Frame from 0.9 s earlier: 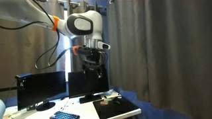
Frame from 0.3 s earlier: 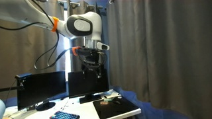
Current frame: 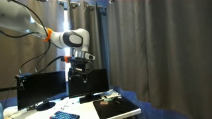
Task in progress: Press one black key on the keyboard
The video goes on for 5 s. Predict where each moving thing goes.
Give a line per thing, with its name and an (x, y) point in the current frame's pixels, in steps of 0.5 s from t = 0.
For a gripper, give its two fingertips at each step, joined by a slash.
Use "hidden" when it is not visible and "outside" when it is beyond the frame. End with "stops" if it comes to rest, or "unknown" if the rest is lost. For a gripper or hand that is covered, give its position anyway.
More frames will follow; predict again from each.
gripper: (85, 86)/(73, 84) (65, 92)/(53, 91) (65, 93)/(53, 91) (58, 95)/(48, 94) (60, 99)/(50, 99) (60, 99)/(51, 98) (62, 102)/(56, 101) (62, 105)/(60, 105) (60, 107)/(60, 107) (62, 108)/(62, 108) (61, 108)/(61, 108)

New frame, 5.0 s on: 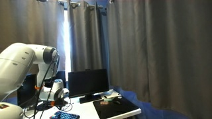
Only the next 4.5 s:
gripper: (61, 108)/(61, 108) (61, 110)/(61, 110) (62, 110)/(62, 110) (62, 110)/(62, 110) (62, 110)/(62, 110) (62, 110)/(62, 110) (61, 110)/(61, 110) (63, 106)/(61, 106) (64, 102)/(57, 102) (65, 100)/(56, 100)

